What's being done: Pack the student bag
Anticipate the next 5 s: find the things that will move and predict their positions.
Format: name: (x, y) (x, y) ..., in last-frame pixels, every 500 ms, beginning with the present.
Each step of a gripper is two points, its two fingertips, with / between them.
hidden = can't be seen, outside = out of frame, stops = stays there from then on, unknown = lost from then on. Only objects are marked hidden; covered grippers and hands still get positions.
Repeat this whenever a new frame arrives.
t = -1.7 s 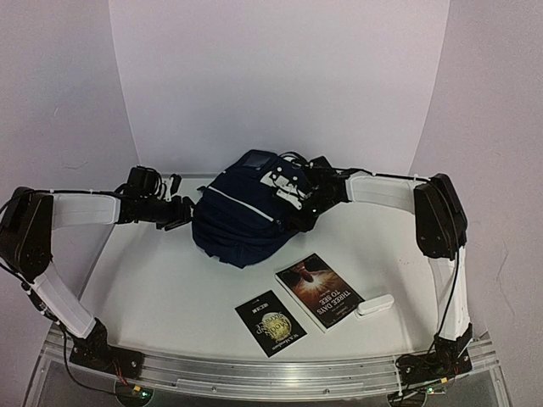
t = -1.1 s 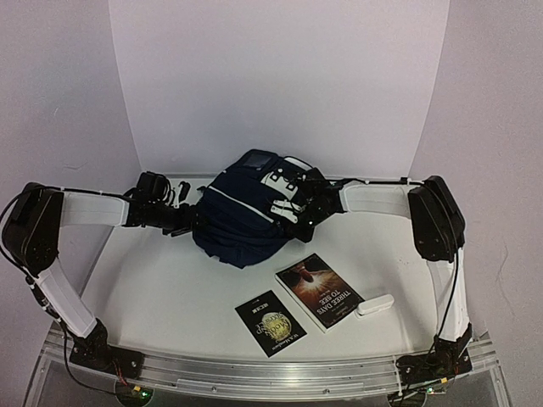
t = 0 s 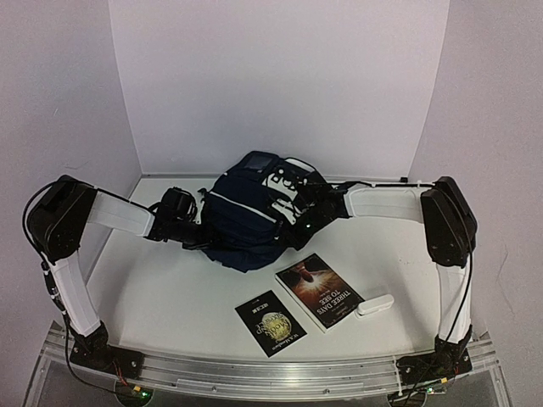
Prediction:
left gripper: (223, 243)/(221, 246) (223, 244)/(221, 246) (227, 242)/(225, 246) (238, 237)/(235, 244) (247, 236)/(244, 244) (247, 244)/(245, 248) (237, 242)/(235, 244) (215, 230)/(214, 232) (208, 222)/(207, 224) stops
right gripper: (278, 238)/(281, 242) (253, 242)/(260, 249) (244, 240)/(254, 249) (262, 231)/(268, 240) (274, 227)/(279, 236) (276, 236)/(280, 241) (279, 241)/(281, 244) (281, 242)/(284, 246) (283, 242)/(286, 246) (242, 230)/(249, 239) (224, 232)/(232, 241)

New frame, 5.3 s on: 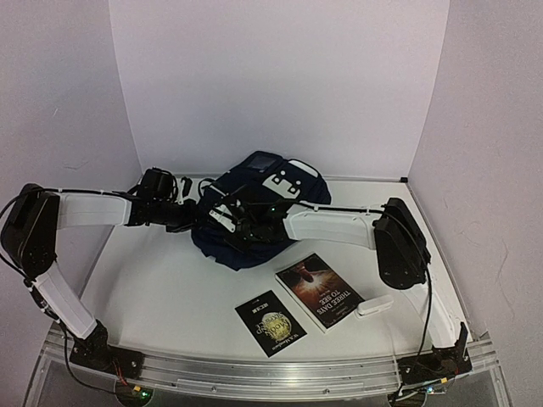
navy blue backpack: (258, 210) (263, 209) (266, 208) (266, 207) (266, 207) (266, 207) (264, 209) (258, 206) (262, 206) (267, 206) (270, 206)
left gripper: (207, 221)/(205, 224) (202, 215)/(200, 218) (190, 204)/(189, 207) (213, 212)/(208, 222) (218, 216)/(213, 227) (216, 217)/(214, 222) (209, 212)/(208, 215) (205, 198)/(204, 201) (210, 200)/(209, 203) (217, 198)/(216, 201) (224, 192)/(223, 195)
right gripper: (224, 240)/(232, 247) (241, 238)/(244, 241) (259, 235)/(261, 237) (261, 229)/(263, 231) (262, 226)/(265, 228) (261, 225)/(264, 227) (260, 226)/(262, 228) (245, 218)/(248, 220) (256, 221)/(259, 224) (268, 223)/(271, 226) (280, 223)/(282, 226)

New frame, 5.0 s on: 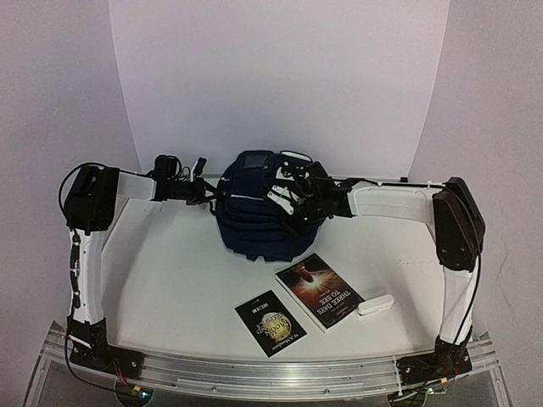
large book 'Three Days to See': (320, 292) (320, 292) (320, 292) (320, 292) (320, 291) (319, 290) (319, 289) (319, 288) (317, 286) (315, 285) (308, 238)
small black book with yellow moon: (271, 323) (271, 323) (271, 323) (271, 323) (271, 323) (271, 323) (271, 323) (267, 324) (259, 325) stops
left gripper: (225, 193)/(224, 196) (206, 181)/(206, 184) (237, 223)/(235, 231) (282, 269)/(277, 276) (312, 275)/(299, 283) (310, 271)/(299, 280) (307, 267)/(299, 276) (305, 262)/(299, 272) (302, 255)/(299, 264) (296, 253)/(294, 259) (279, 219)/(278, 231)
right gripper: (281, 223)/(283, 226) (262, 223)/(266, 229) (300, 232)/(306, 239) (335, 269)/(339, 272) (331, 278)/(334, 282) (330, 278)/(333, 282) (328, 277)/(332, 281) (329, 272)/(333, 276) (333, 259)/(337, 264) (333, 263)/(336, 265) (333, 214)/(336, 217)

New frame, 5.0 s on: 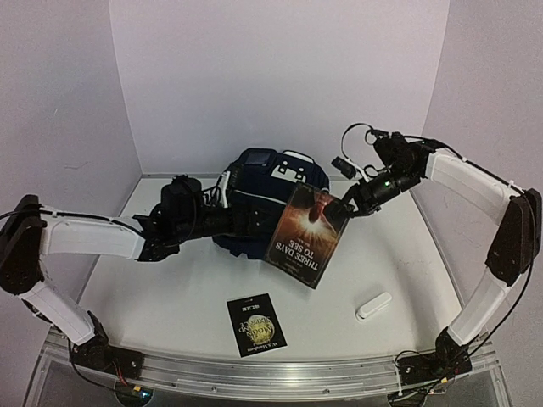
navy blue backpack: (266, 203) (266, 203) (266, 203) (266, 203) (266, 203) (266, 203) (266, 203) (266, 203) (266, 203) (266, 208) (266, 219)
large book 'Three Days to See': (308, 235) (299, 170) (285, 169) (279, 172) (277, 179) (236, 189) (185, 192) (170, 202) (166, 203) (166, 212) (181, 222)
left gripper: (278, 217)/(277, 229) (268, 217)/(268, 228) (278, 208)/(273, 222) (273, 200)/(268, 213) (258, 192)/(257, 203) (222, 199)/(221, 204) (176, 204)/(176, 208) (162, 215)/(162, 218) (160, 215)/(160, 218) (160, 223)/(160, 227) (170, 232)/(170, 235)
right gripper: (333, 210)/(336, 214) (320, 153)/(322, 159) (313, 151)/(315, 156) (309, 154)/(312, 159) (308, 159)/(311, 165) (302, 161)/(306, 169) (273, 196)/(287, 206) (249, 213)/(260, 224) (245, 226)/(256, 236) (248, 230)/(252, 234) (249, 190)/(252, 194)

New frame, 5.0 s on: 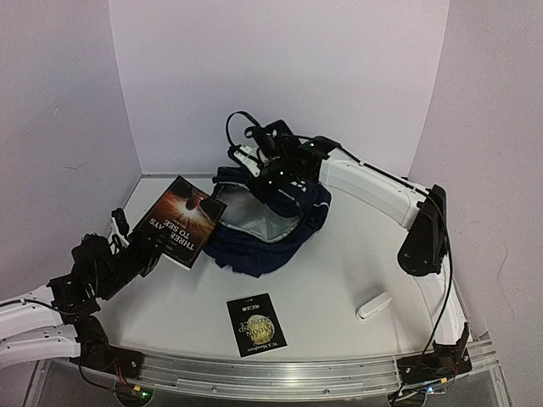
large book 'Three Days to See': (182, 222) (210, 238) (225, 220) (238, 210) (253, 200) (256, 199) (258, 199) hidden hidden hidden hidden
left gripper: (171, 232)/(171, 236) (199, 242)/(199, 246) (215, 225)/(215, 228) (229, 213)/(229, 216) (244, 199)/(244, 202) (245, 196)/(246, 207) (240, 205)/(237, 235) (243, 248)/(230, 264) (243, 294)/(218, 308) (254, 297)/(237, 315) (256, 295)/(243, 308)
right gripper: (249, 187)/(252, 191) (251, 181)/(254, 184) (250, 181)/(253, 184) (249, 182)/(252, 185) (250, 184)/(252, 187) (251, 183)/(254, 186) (252, 188)/(256, 192) (254, 226)/(263, 235) (274, 275)/(278, 281) (271, 297)/(279, 304) (268, 305)/(272, 310)

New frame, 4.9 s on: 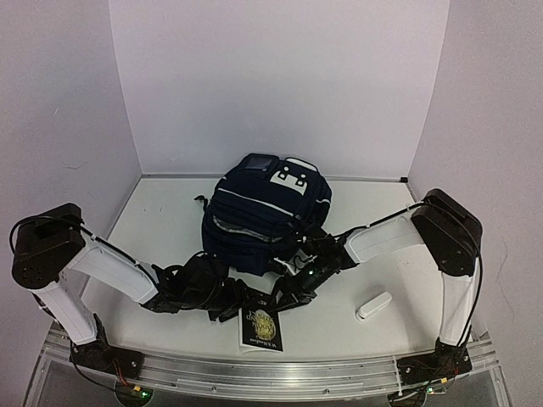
small black book with yellow moon: (260, 320) (254, 310) (261, 297) (262, 273) (256, 240) (247, 204) (242, 190) (229, 197) (215, 206) (204, 216) (193, 226)
left gripper: (258, 296)/(243, 311) (250, 289)/(245, 298) (257, 277)/(254, 283) (258, 259)/(255, 268) (250, 238)/(249, 250) (239, 220)/(240, 231) (227, 208)/(228, 216) (214, 211)/(215, 217) (201, 217)/(202, 221) (191, 227)/(192, 230) (181, 236)/(182, 240)
right gripper: (268, 306)/(272, 312) (269, 299)/(273, 303) (274, 289)/(279, 294) (277, 262)/(283, 269) (275, 225)/(279, 234) (267, 193)/(269, 201) (263, 181)/(264, 188) (259, 188)/(262, 198) (254, 196)/(259, 210) (249, 209)/(257, 221) (245, 222)/(255, 231)

